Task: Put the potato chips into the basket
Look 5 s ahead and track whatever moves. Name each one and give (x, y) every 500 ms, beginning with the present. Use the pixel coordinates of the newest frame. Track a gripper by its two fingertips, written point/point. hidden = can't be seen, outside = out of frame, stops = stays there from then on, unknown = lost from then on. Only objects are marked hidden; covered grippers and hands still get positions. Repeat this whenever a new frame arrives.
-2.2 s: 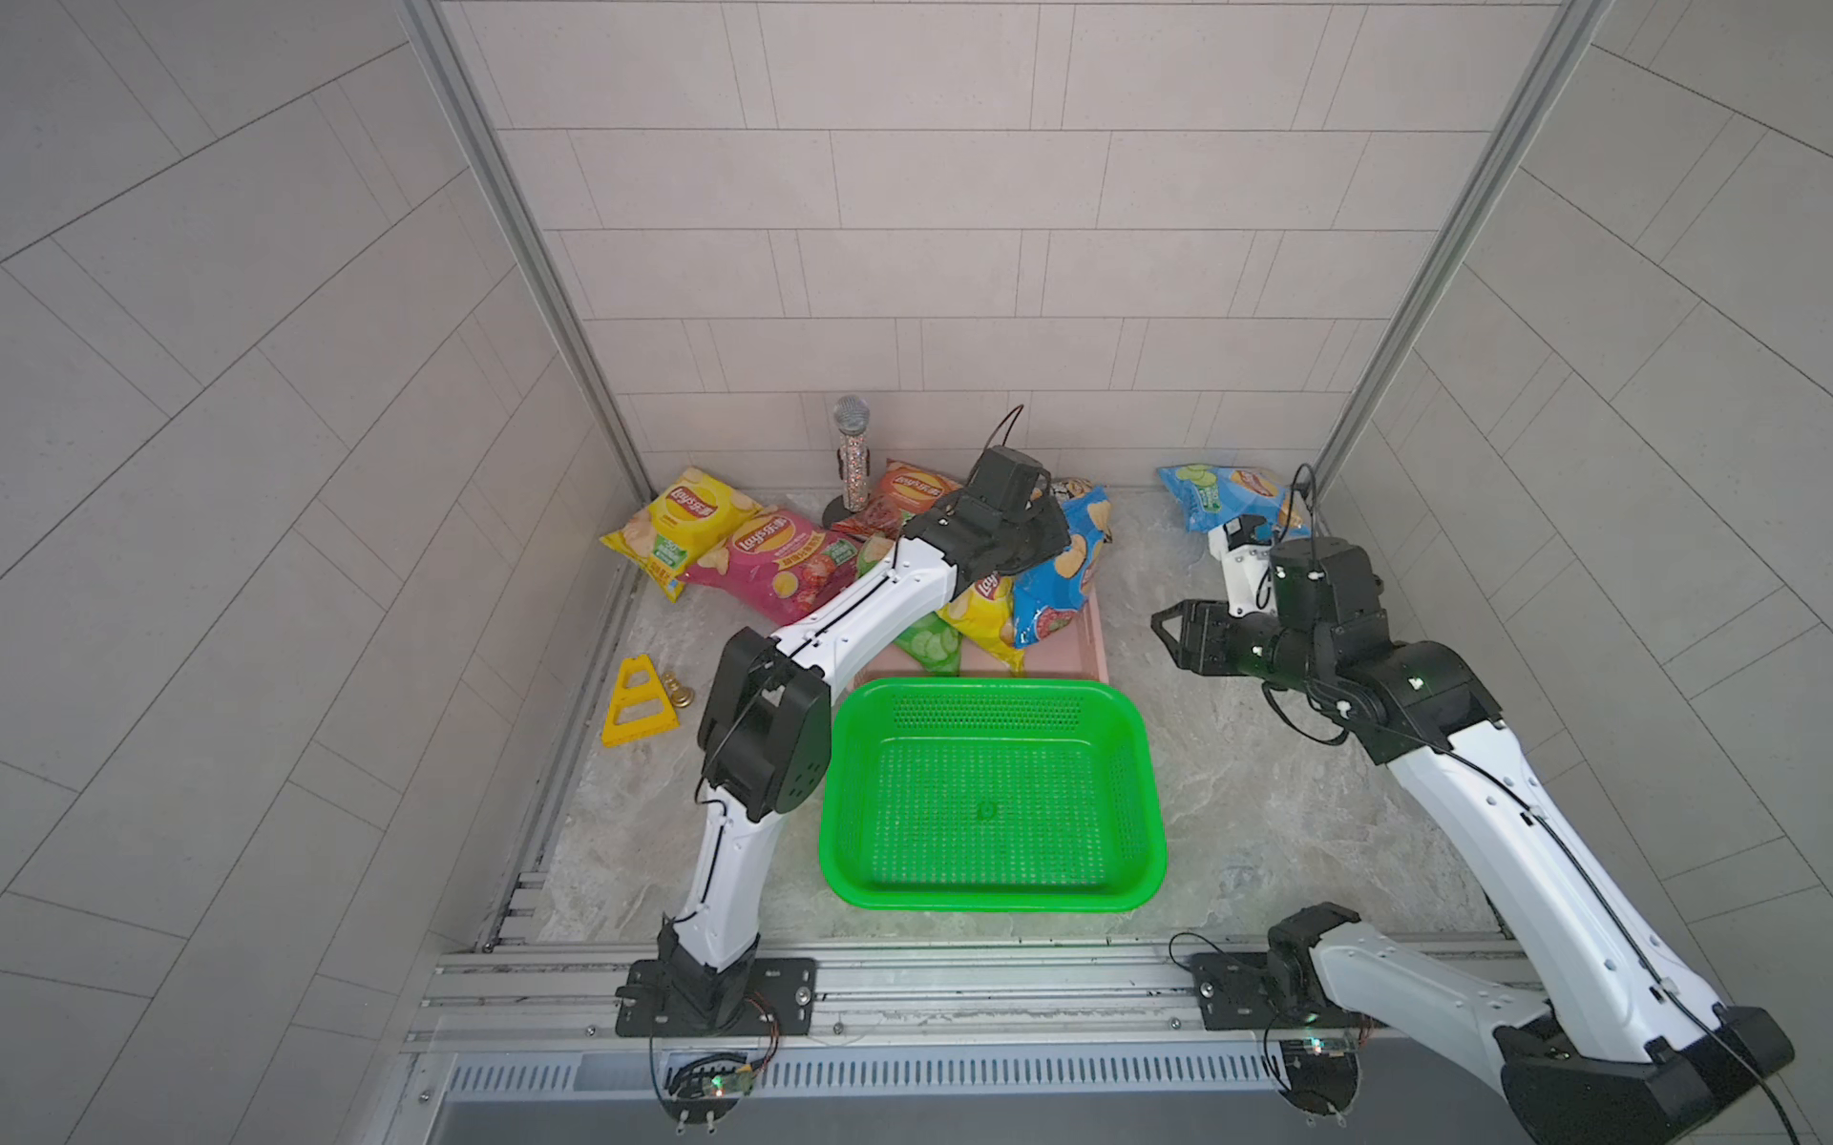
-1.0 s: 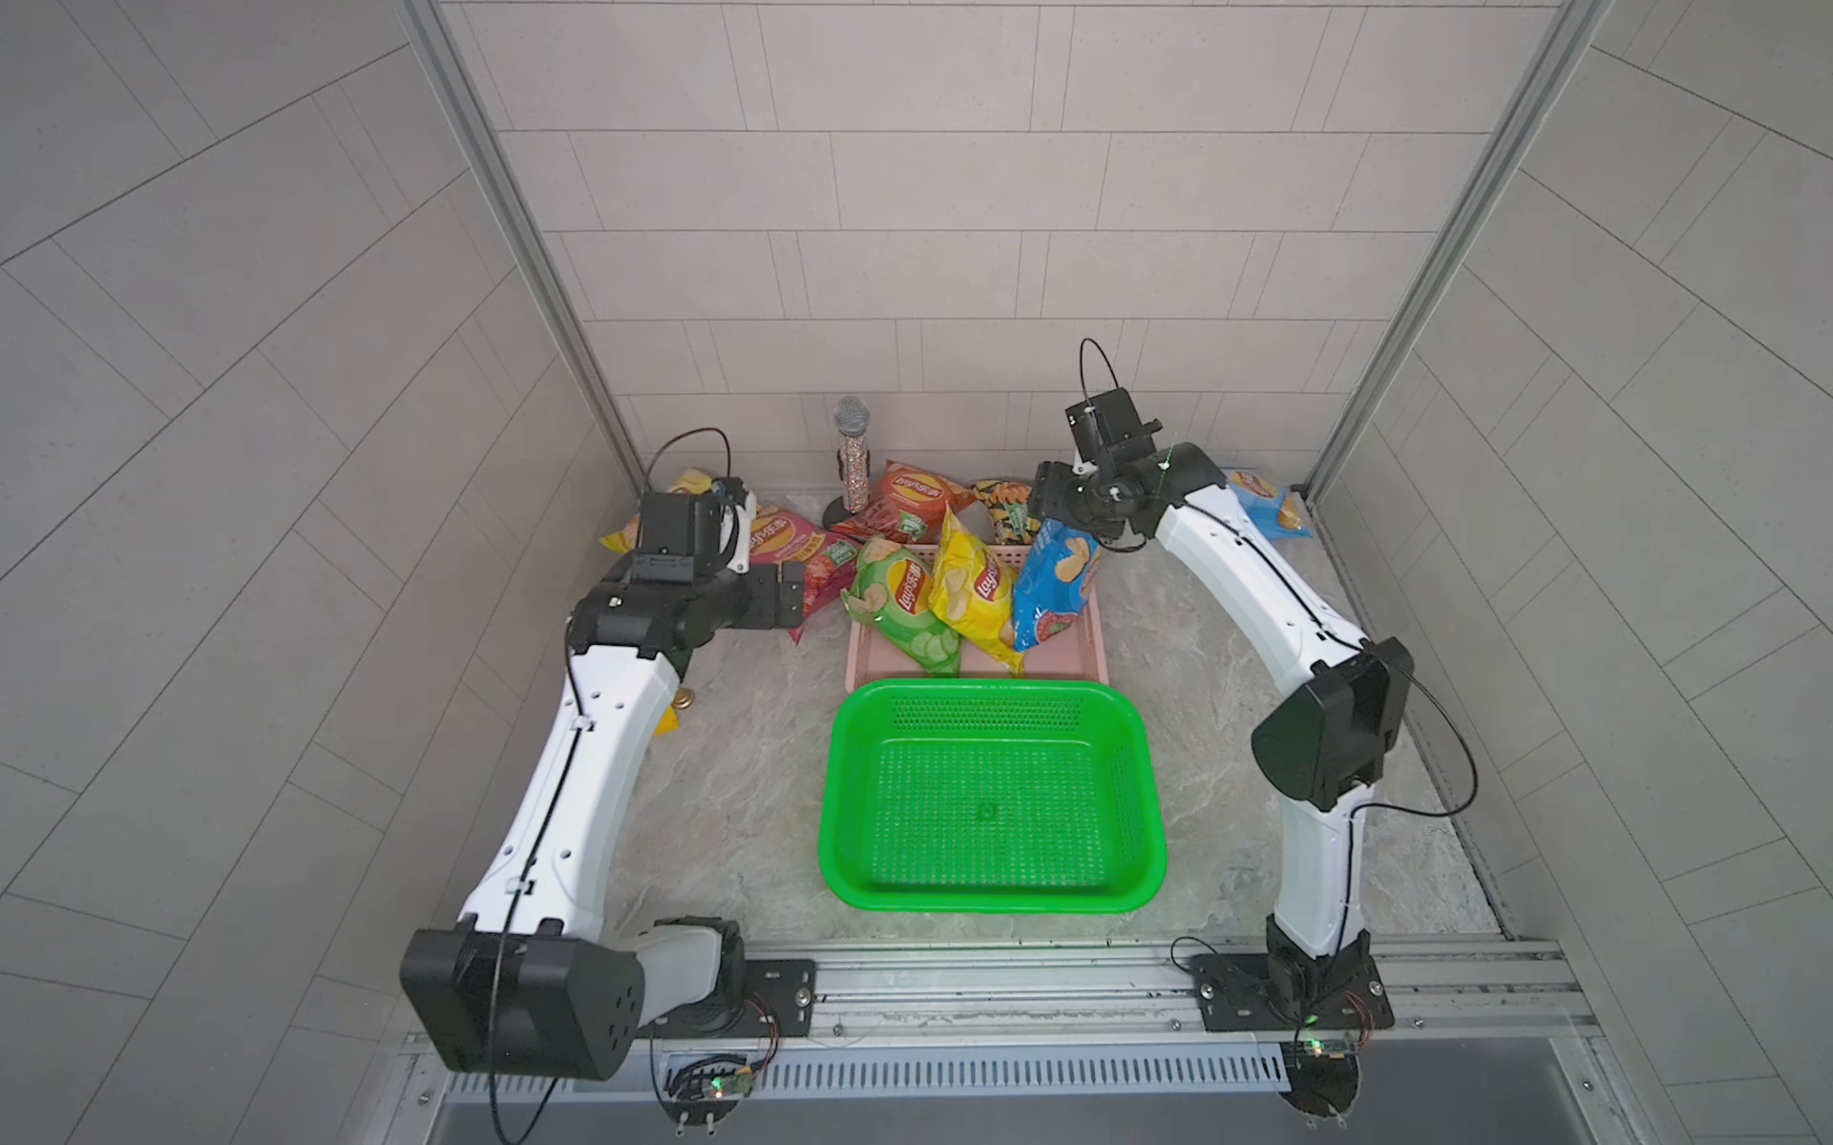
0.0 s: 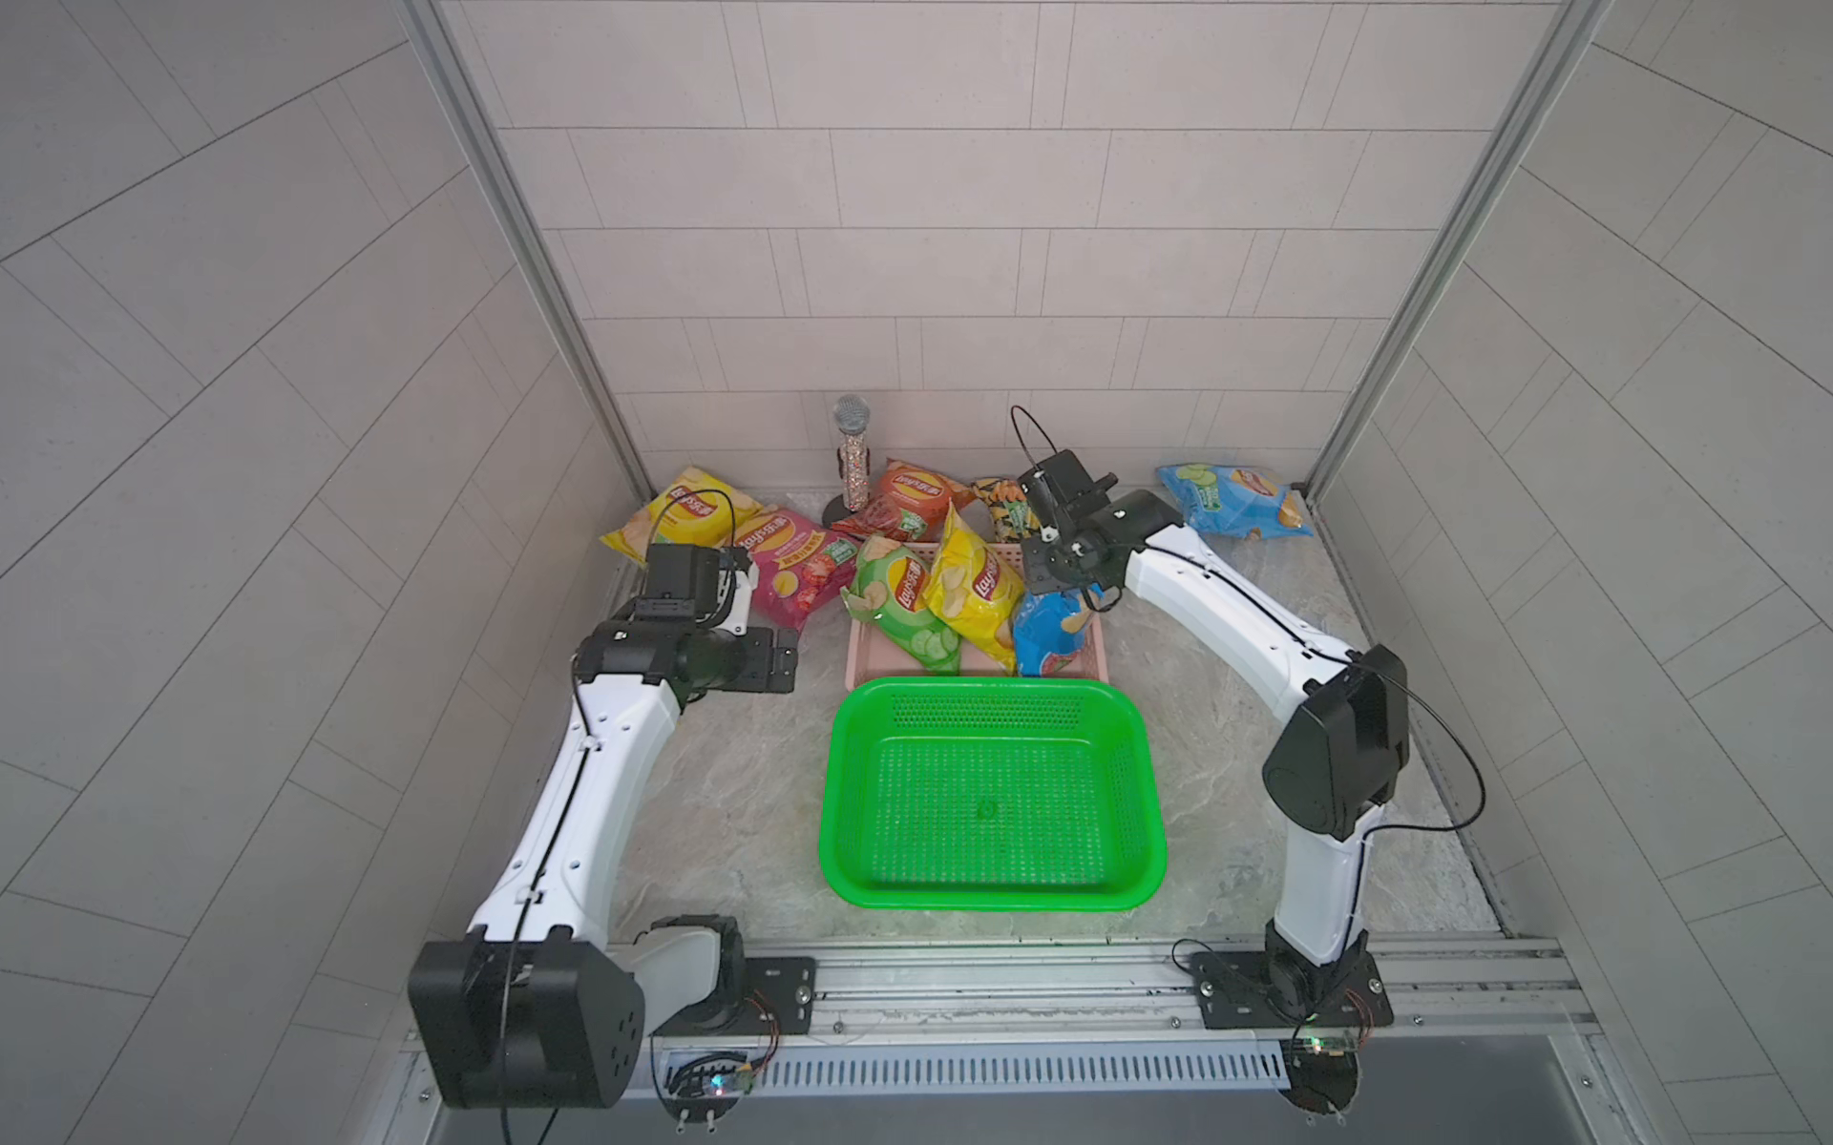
light blue Lay's chip bag: (1232, 501) (1232, 501) (1232, 501) (1232, 501) (1232, 501) (1232, 501) (1232, 501) (1232, 501) (1237, 518) (1244, 537) (1188, 586)
left gripper: (796, 690)/(796, 641) (793, 693)/(793, 644) (793, 695)/(793, 647) (793, 696)/(793, 647) (806, 715)/(811, 664) (810, 718)/(816, 667) (811, 718)/(816, 667) (811, 718)/(816, 667) (812, 718)/(817, 667) (813, 718)/(819, 667) (825, 710)/(832, 666)
right gripper: (1042, 561)/(1074, 593) (1024, 590)/(1064, 622) (1002, 602)/(1045, 631) (1017, 577)/(1060, 603) (1136, 518)/(1140, 551) (1149, 492)/(1144, 524) (1171, 499)/(1190, 531) (1177, 506)/(1202, 537) (1187, 512)/(1206, 536) (1199, 519)/(1210, 533) (1157, 569)/(1166, 581)

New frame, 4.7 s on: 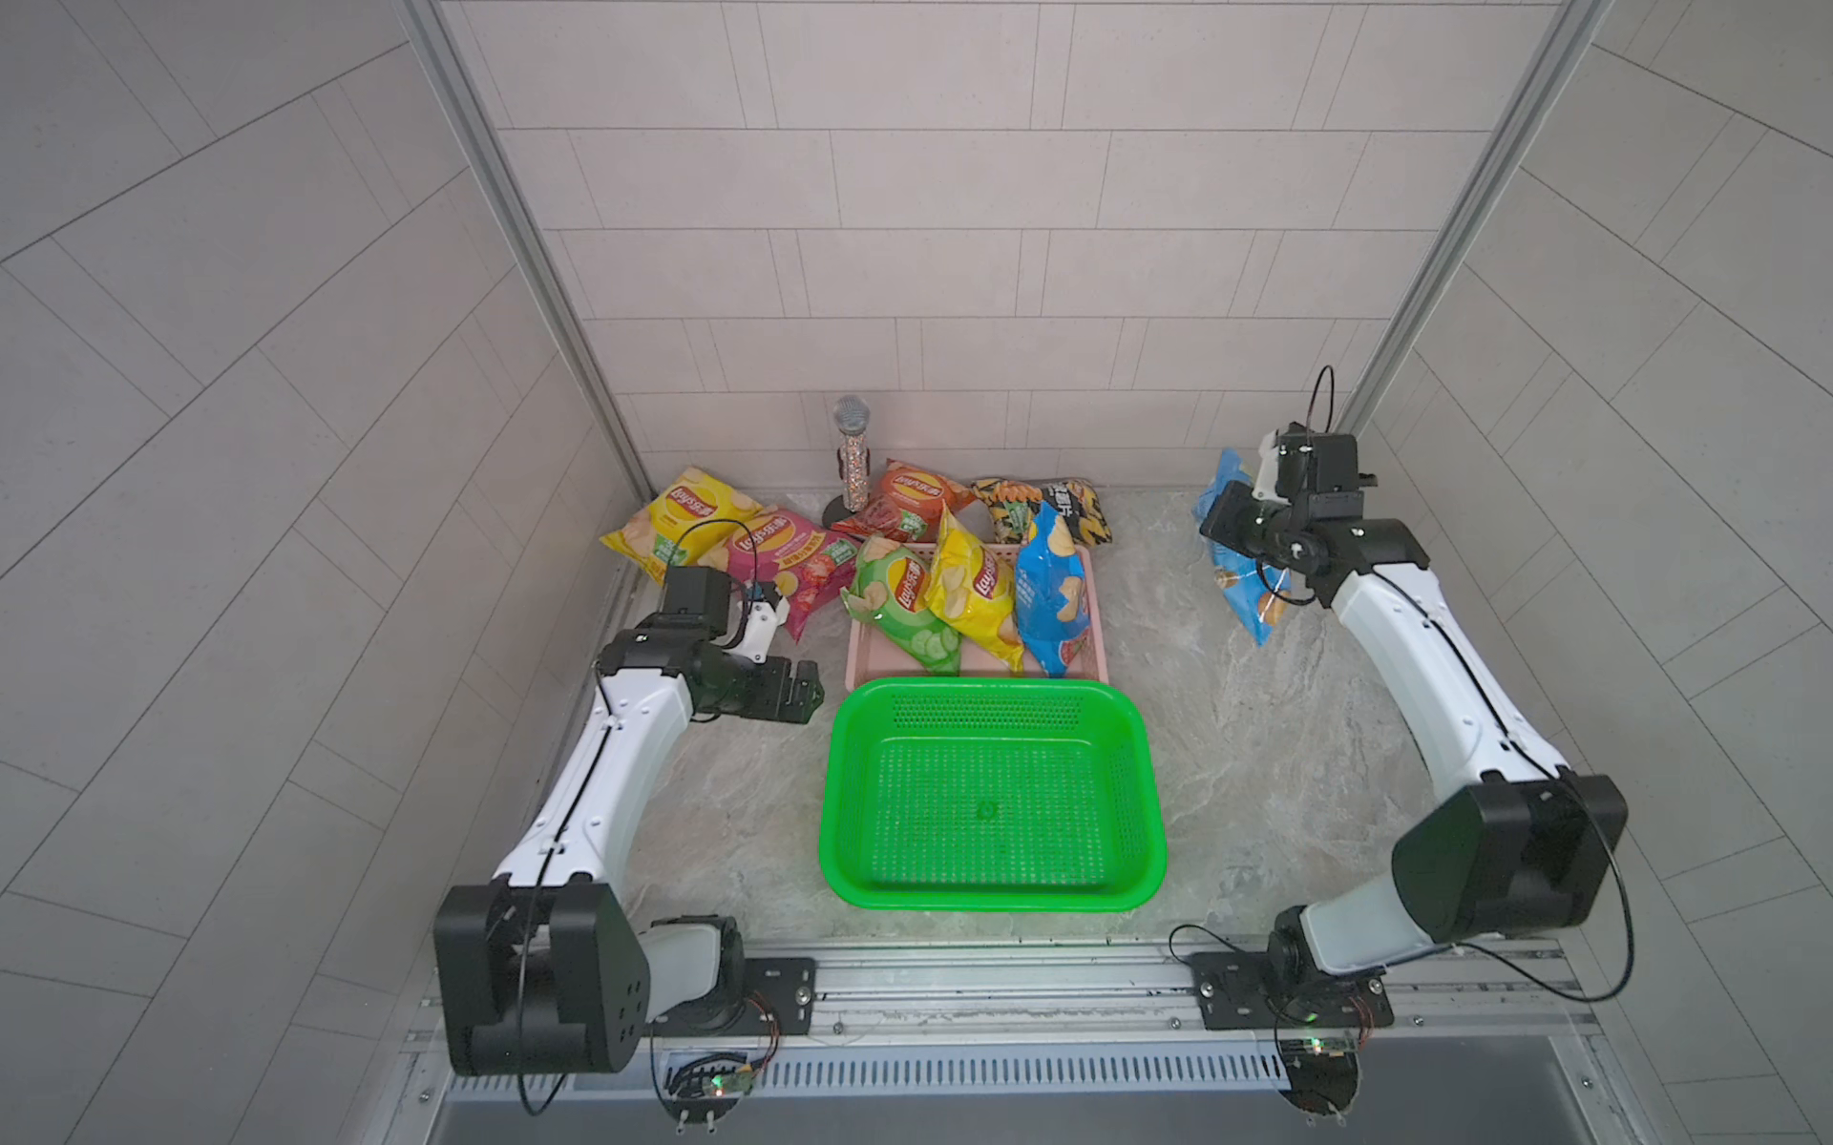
light blue Lay's chip bag: (1246, 544) (1160, 606) (1074, 669) (1008, 718) (1012, 717) (991, 709) (979, 707) (940, 711) (914, 724) (914, 753) (917, 720)
left gripper: (813, 718)/(819, 667) (831, 705)/(839, 665) (848, 692)/(858, 663) (863, 681)/(878, 660) (871, 683)/(895, 656) (886, 687)/(902, 659) (890, 675)/(902, 663) (884, 675)/(894, 666) (875, 691)/(884, 682) (868, 716)/(874, 707) (873, 686)/(879, 678)
right gripper: (1203, 521)/(1211, 532) (1134, 594)/(1143, 605) (1066, 666)/(1074, 678) (1012, 724)/(1020, 736) (1010, 723)/(1019, 735) (991, 718)/(1003, 730) (974, 716)/(991, 730) (995, 748)/(1025, 769) (1004, 721)/(1037, 749) (991, 664)/(1014, 698) (969, 698)/(985, 743)

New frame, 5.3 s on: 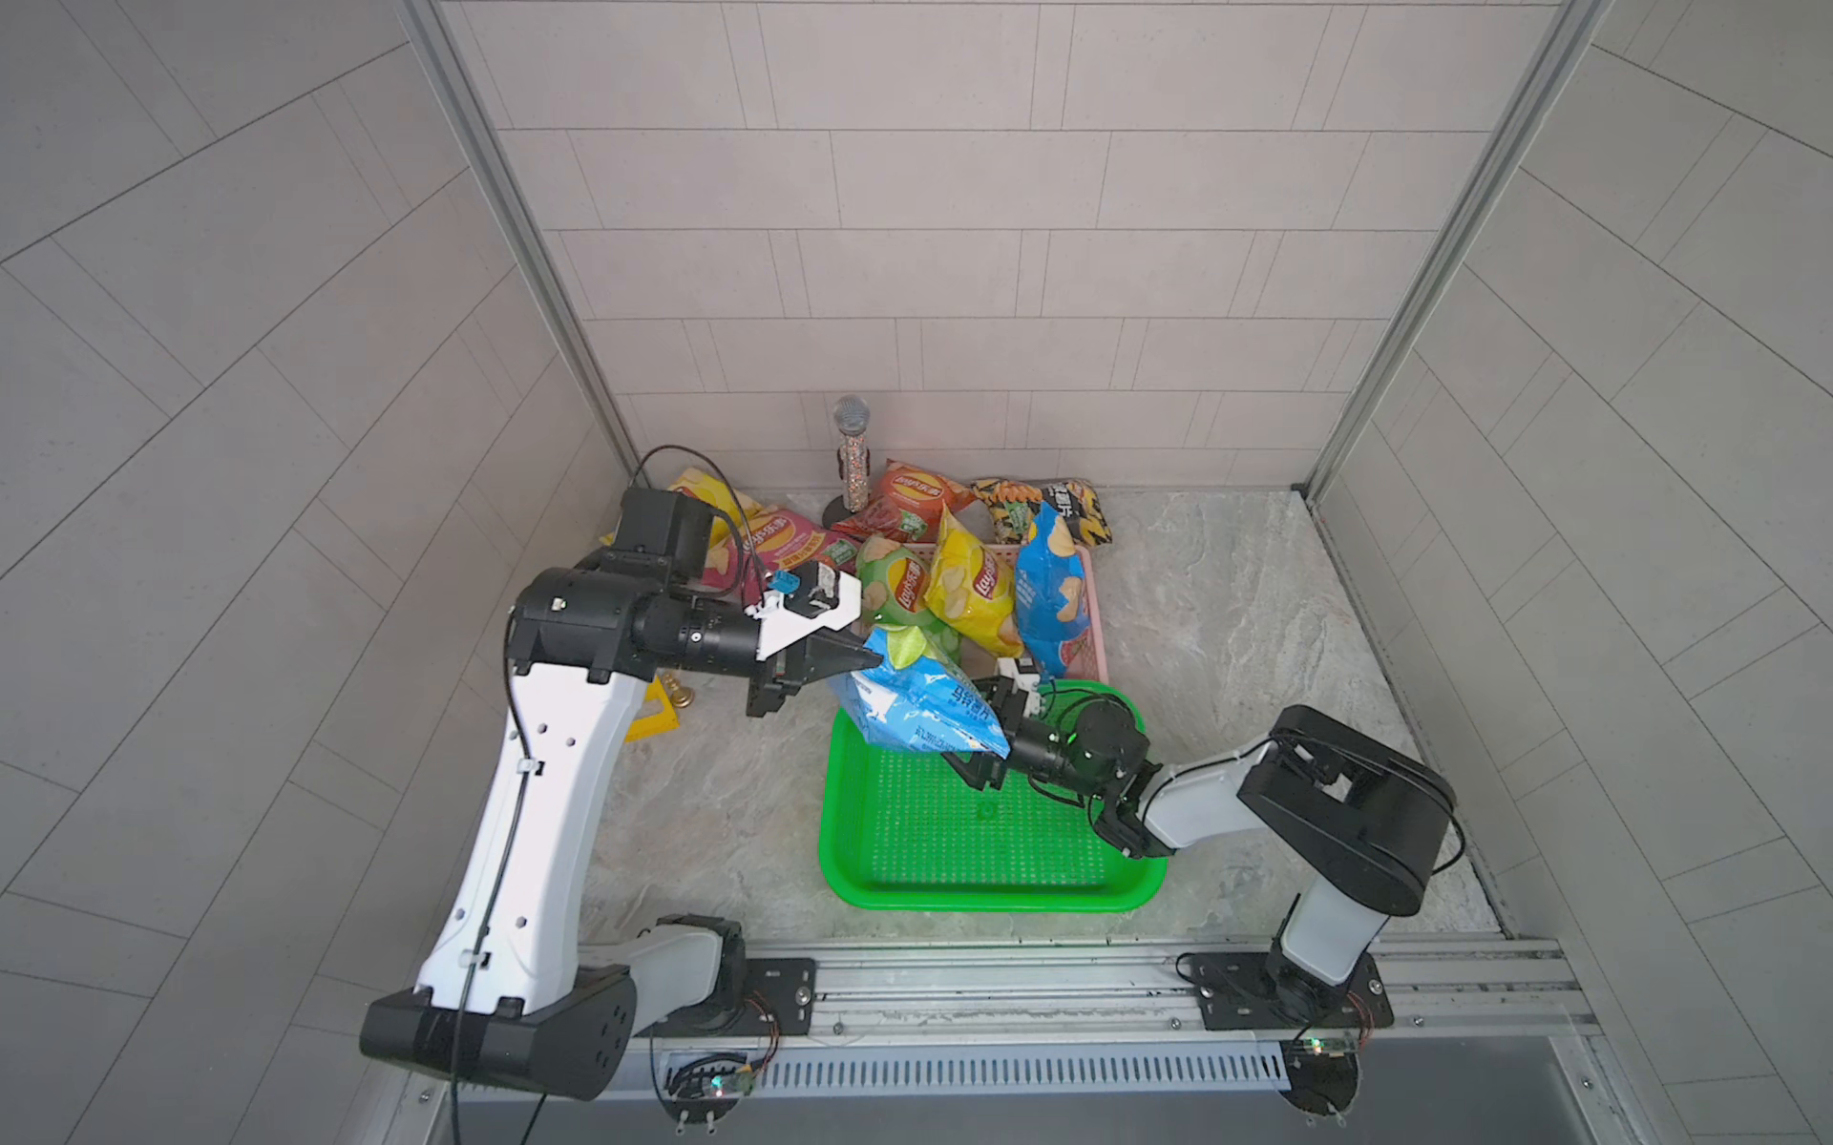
light blue Lay's chip bag: (919, 698) (926, 698) (926, 689) (924, 660) (964, 605) (969, 603) (965, 598) (965, 597) (970, 610) stops
left gripper: (876, 667)/(882, 658) (879, 669)/(884, 661) (873, 692)/(882, 682) (864, 727)/(881, 713) (852, 704)/(877, 682) (853, 631)/(879, 601) (864, 596)/(894, 566) (875, 572)/(909, 547) (881, 578)/(908, 562) (886, 577)/(900, 566) (901, 569)/(911, 560)
right gripper: (954, 721)/(965, 773) (958, 683)/(972, 734) (959, 641)/(975, 679) (967, 581)/(979, 601) (971, 523)/(978, 538) (963, 526)/(969, 540) (962, 521)/(968, 535) (964, 522)/(970, 535) (972, 537)/(981, 548) stops

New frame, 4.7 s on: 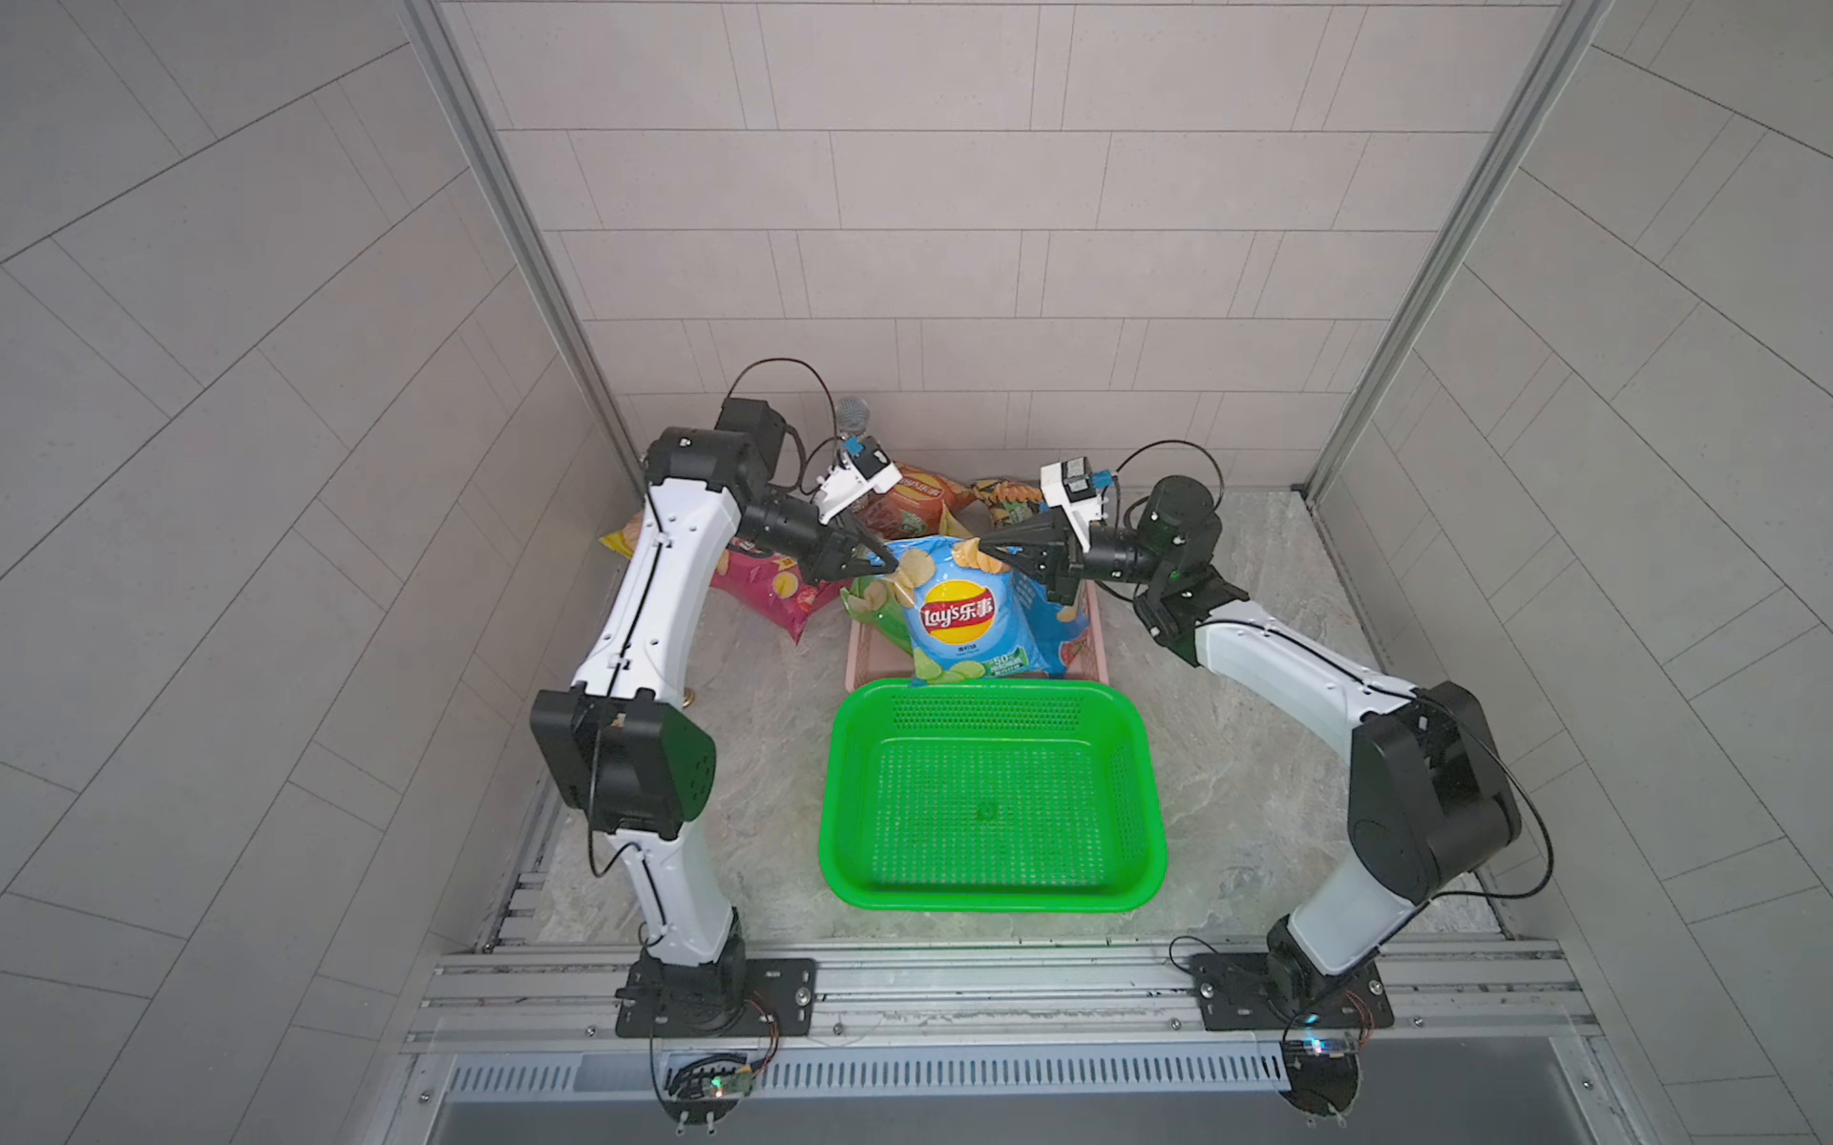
light blue Lay's chip bag: (971, 610) (982, 610) (962, 593) (977, 620) (977, 630) (976, 642) stops
left gripper: (888, 572)/(899, 564) (908, 567)/(916, 558) (902, 570)/(911, 558) (911, 605)/(923, 590) (914, 623)/(926, 609) (916, 642)/(928, 628) (917, 648)/(929, 633) (919, 651)/(931, 637) (916, 661)/(930, 642) (904, 665)/(927, 636) (874, 649)/(901, 613)
right gripper: (980, 538)/(988, 550) (985, 541)/(994, 552) (980, 538)/(988, 550) (986, 569)/(994, 581) (989, 583)/(998, 594) (996, 602)/(1004, 614) (1003, 608)/(1012, 623) (1004, 613)/(1014, 628) (1003, 617)/(1017, 637) (1020, 626)/(1043, 657) (1060, 610)/(1085, 655)

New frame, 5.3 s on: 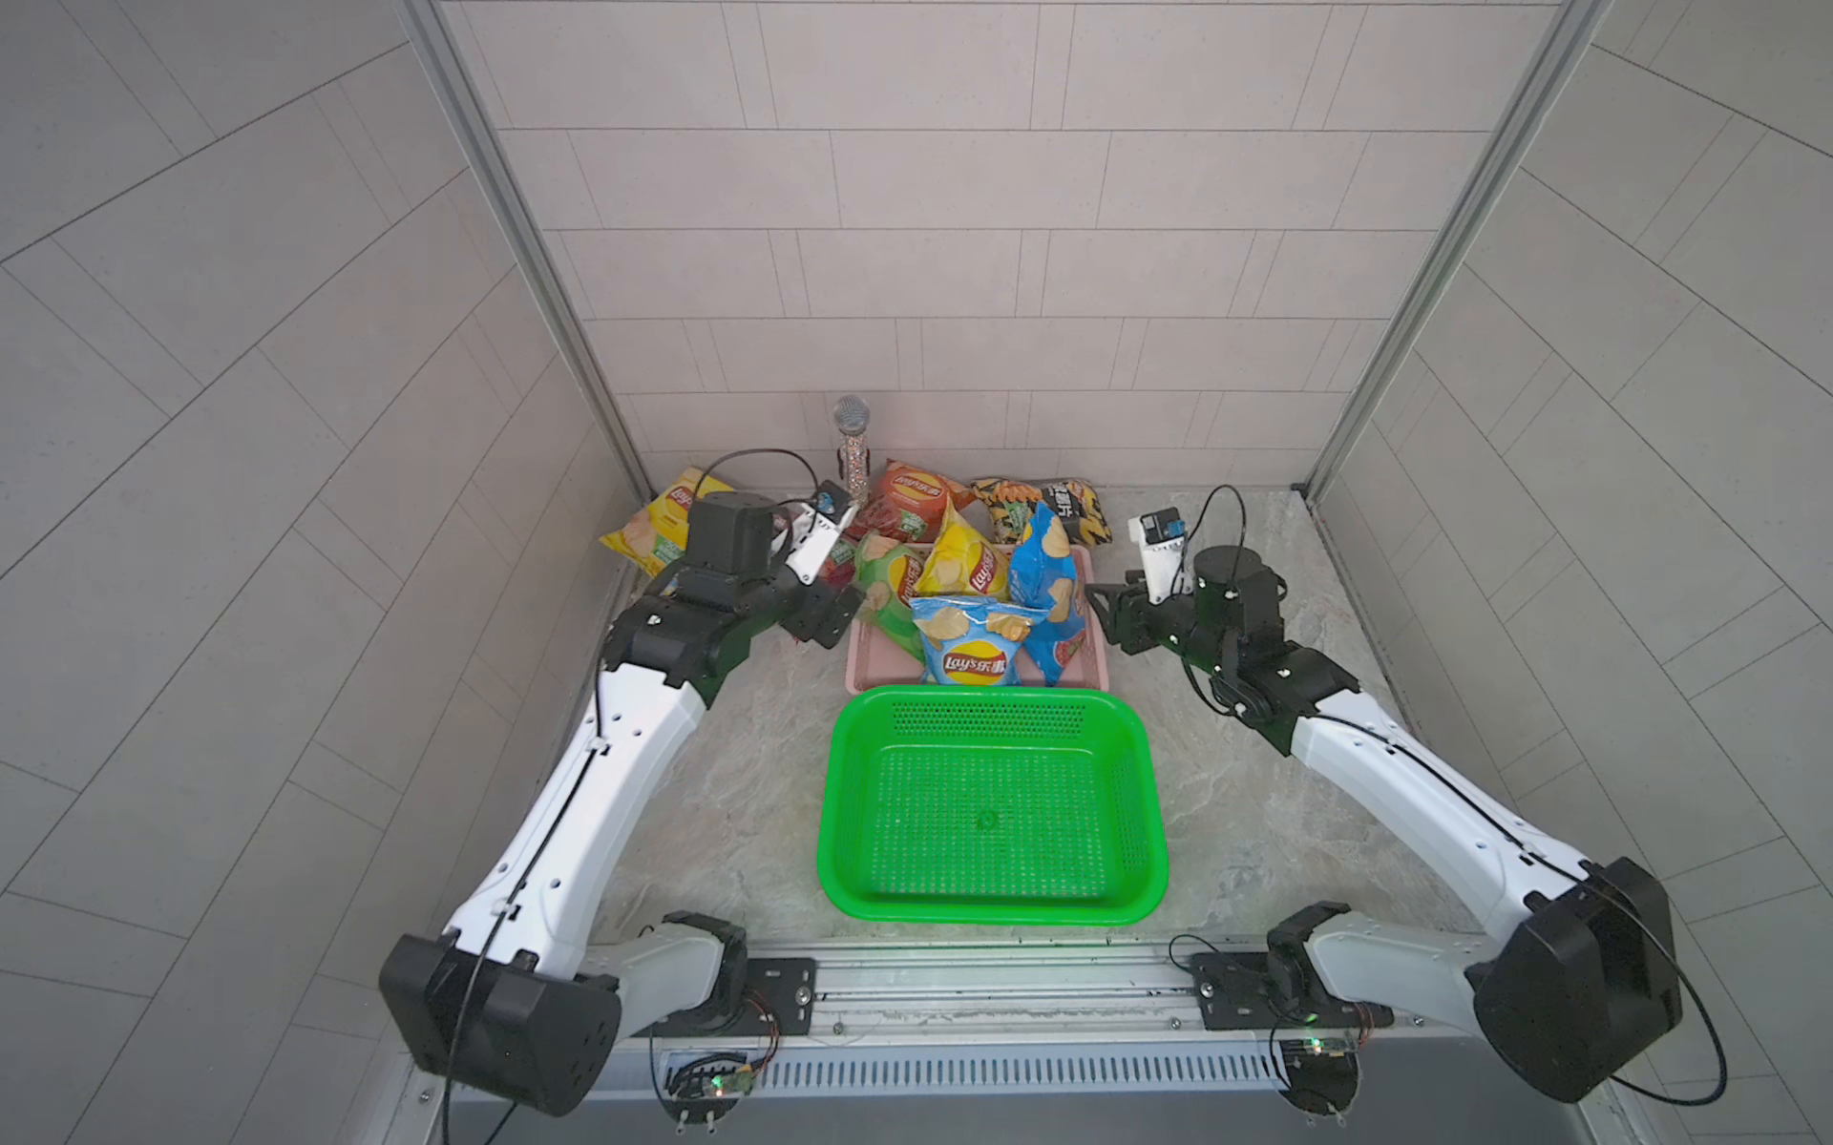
light blue Lay's chip bag: (977, 644) (977, 644) (977, 644) (998, 642) (1040, 633) (1097, 622) (1134, 633) (1186, 645) (1193, 635) (1183, 620) (1165, 602)
dark blue chip bag: (1048, 590) (1048, 590) (1048, 590) (1065, 589) (1110, 586) (1176, 588) (1221, 606) (1284, 639) (1293, 641) (1283, 631) (1261, 613)
pink plastic basket: (977, 621) (977, 621) (977, 621) (998, 620) (1041, 618) (1098, 622) (1143, 638) (1206, 657) (1217, 650) (1208, 635) (1186, 619)
yellow Lay's chip bag: (968, 575) (968, 575) (968, 575) (985, 573) (1029, 566) (1093, 557) (1140, 567) (1208, 583) (1223, 577) (1218, 564) (1201, 552)
green Lay's chip bag: (894, 595) (894, 595) (894, 595) (910, 594) (953, 581) (1019, 565) (1065, 568) (1138, 567) (1156, 557) (1152, 544) (1139, 534)
black and orange snack bag: (1040, 512) (1040, 512) (1040, 512) (1039, 511) (1039, 505) (1058, 494) (1095, 497) (1169, 500) (1204, 498) (1223, 495) (1224, 495)
left gripper: (836, 644)/(865, 595) (816, 691)/(841, 644) (796, 739)/(816, 693) (796, 739)/(816, 693) (796, 739)/(816, 693) (796, 739)/(816, 693) (796, 739)/(816, 693) (796, 739)/(816, 690) (795, 734)/(812, 684) (793, 729)/(807, 677) (791, 723)/(801, 669)
right gripper: (1086, 590)/(1111, 641) (1087, 610)/(1100, 650) (1088, 630)/(1088, 658) (1109, 634)/(1109, 652) (1152, 634)/(1151, 651) (1210, 641)/(1205, 658) (1250, 665)/(1242, 682) (1292, 704)/(1281, 719) (1293, 707)/(1282, 721) (1280, 697)/(1268, 712) (1255, 680)/(1244, 695)

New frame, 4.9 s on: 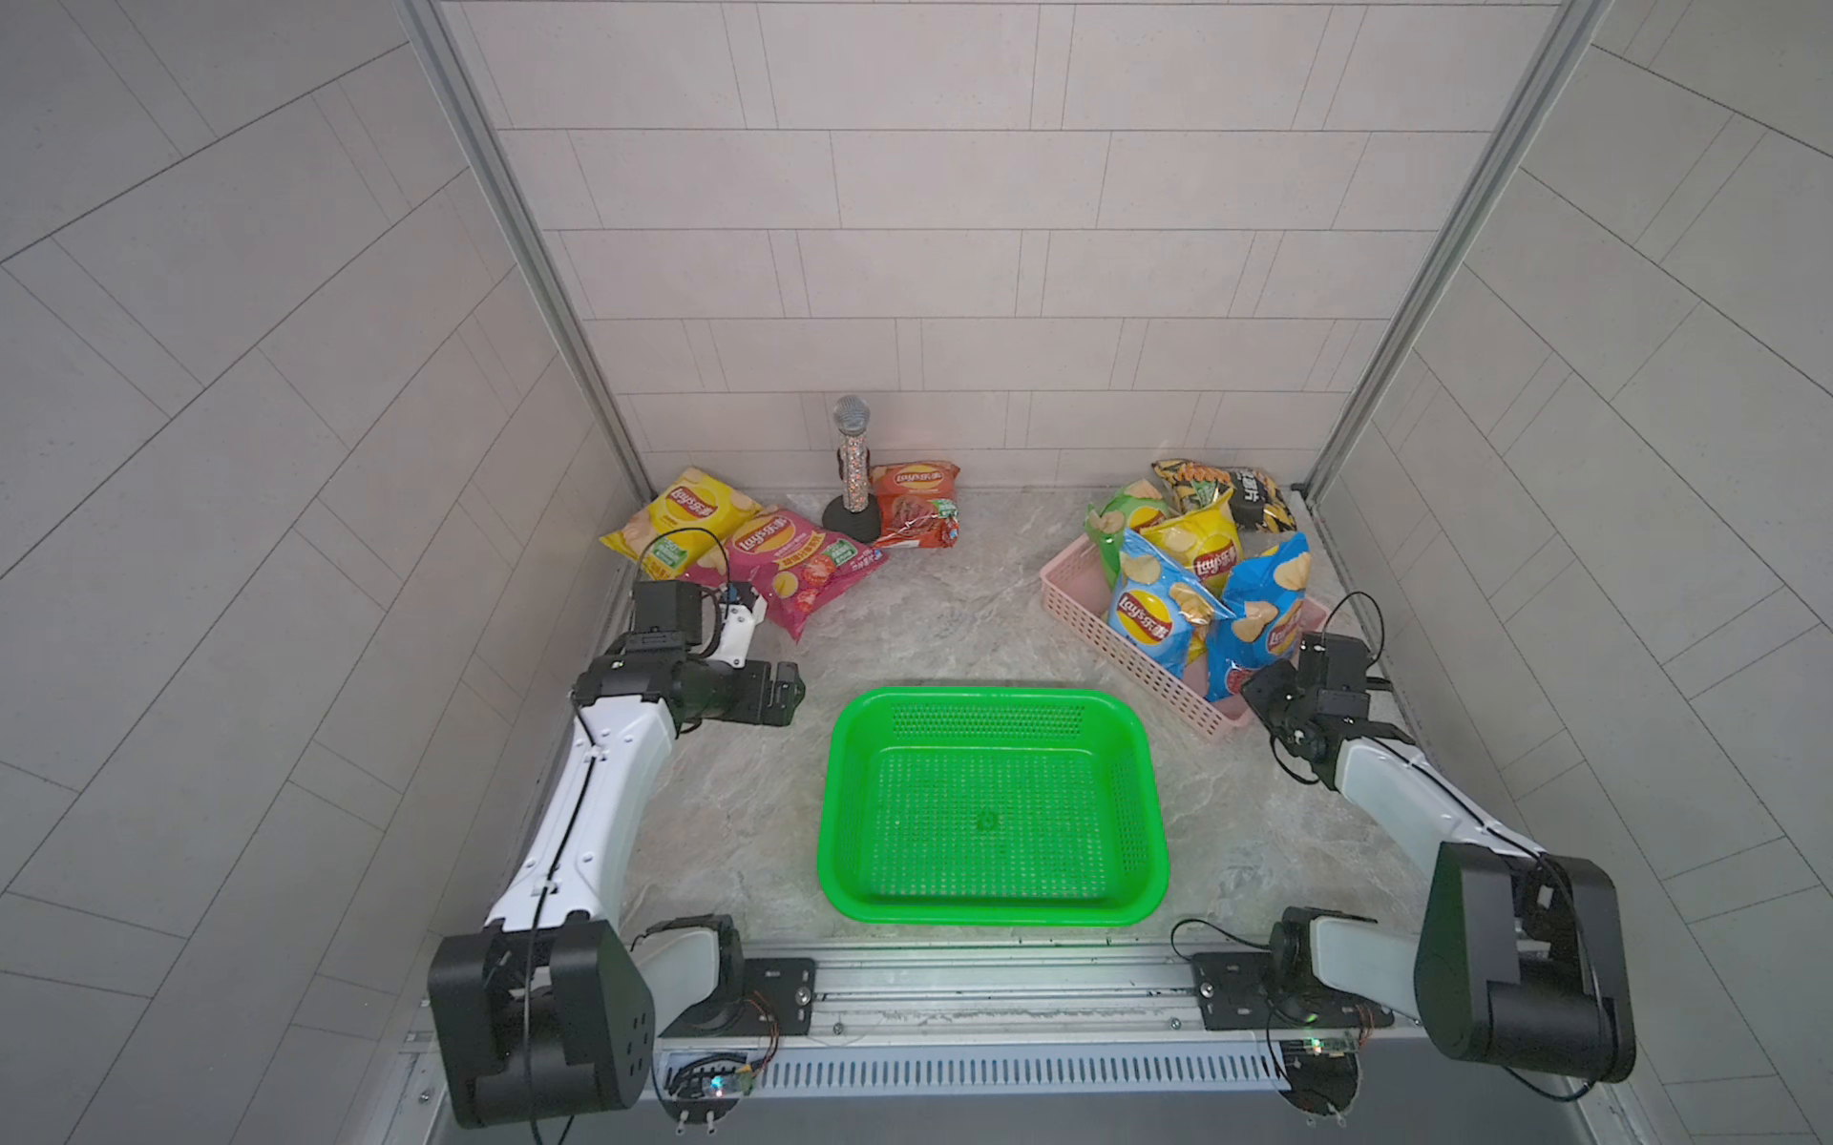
light blue Lay's chip bag: (1163, 604) (1155, 591) (1119, 567) (1097, 547) stops
dark blue chip bag: (1257, 613) (1252, 606) (1210, 582) (1186, 561) stops
pink plastic basket: (1183, 621) (1178, 609) (1146, 585) (1127, 564) stops
yellow Lay's chip bag: (1197, 552) (1195, 543) (1162, 519) (1143, 498) stops
green Lay's chip bag: (1134, 535) (1136, 526) (1106, 504) (1088, 485) stops
right gripper: (1255, 681)/(1243, 696) (1239, 670)/(1228, 685) (1193, 642)/(1183, 657) (1165, 617)/(1156, 631) (1198, 618)/(1199, 640) (1254, 599)/(1268, 633) (1260, 544)/(1272, 575) (1243, 507)/(1257, 541) (1240, 507)/(1251, 536) stops

